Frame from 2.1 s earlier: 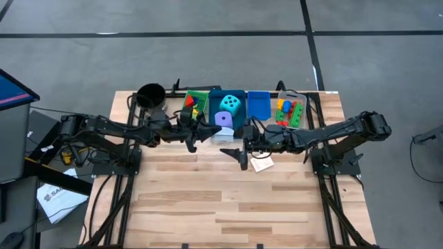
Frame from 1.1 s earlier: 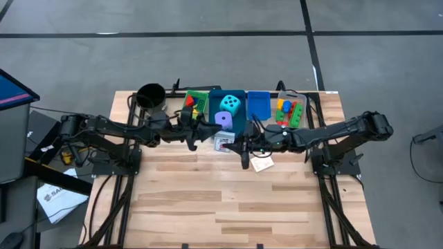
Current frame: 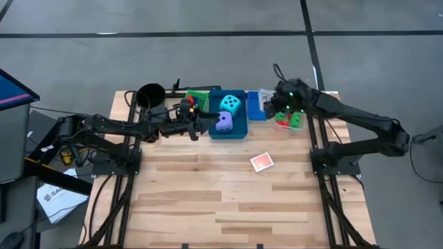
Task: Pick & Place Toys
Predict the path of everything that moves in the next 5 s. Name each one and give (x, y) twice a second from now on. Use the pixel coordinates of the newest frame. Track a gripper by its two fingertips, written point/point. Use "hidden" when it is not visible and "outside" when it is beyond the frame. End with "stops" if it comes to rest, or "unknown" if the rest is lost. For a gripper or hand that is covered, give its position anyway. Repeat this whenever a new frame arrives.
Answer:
blue and white card box: (267, 100) (260, 94) (257, 98) (259, 100) (262, 101) (259, 106) stops
robot's left gripper: (220, 114)/(220, 119) (221, 118)/(220, 122) (221, 118)/(221, 122) (221, 118)/(221, 122) (221, 118)/(221, 122) (221, 118)/(221, 122) (221, 119)/(221, 123) (222, 138)/(222, 143) (233, 158)/(233, 167) stops
robot's right gripper: (264, 104)/(266, 102) (258, 97)/(260, 96) (255, 98)/(257, 97) (260, 100)/(262, 99) (261, 101)/(264, 100) (259, 101)/(263, 100) (252, 104)/(259, 100) (250, 129)/(254, 122) (255, 142)/(259, 135) (261, 162)/(262, 152) (261, 171)/(260, 157)

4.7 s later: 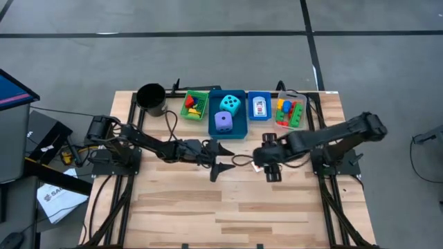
red and white card deck: (262, 163) (262, 163) (262, 163) (262, 163) (262, 163) hidden (267, 165) (269, 165) (270, 164) hidden (260, 108)
robot's left gripper: (235, 155)/(235, 166) (233, 156)/(235, 166) (230, 158)/(231, 168) (222, 159)/(224, 169) (218, 158)/(220, 168) (219, 158)/(221, 168) (218, 158)/(221, 168) (218, 158)/(221, 168) (218, 159)/(221, 168) (221, 158)/(224, 167) (216, 135)/(220, 144)
robot's right gripper: (263, 166)/(262, 155) (261, 171)/(260, 156) (261, 171)/(257, 155) (255, 172)/(252, 156) (260, 174)/(256, 158) (261, 173)/(258, 157) (261, 173)/(259, 157) (262, 172)/(264, 160) (257, 153)/(265, 142) (256, 103)/(269, 99) (253, 97)/(266, 94)

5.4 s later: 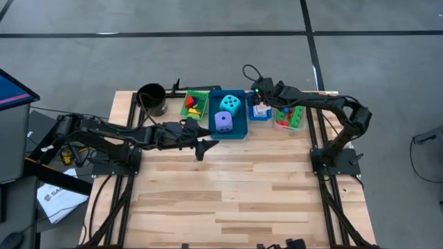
robot's left gripper: (215, 132)/(219, 141) (215, 135)/(219, 143) (215, 141)/(219, 149) (206, 133)/(209, 143) (186, 134)/(187, 140) (181, 131)/(183, 138) (181, 135)/(184, 145) (181, 142)/(184, 150) stops
robot's right gripper: (255, 96)/(268, 94) (255, 96)/(267, 95) (251, 99)/(266, 97) (238, 123)/(248, 109) (248, 153)/(254, 135) (265, 161)/(266, 144) (268, 159)/(270, 143) (269, 164)/(270, 148) stops

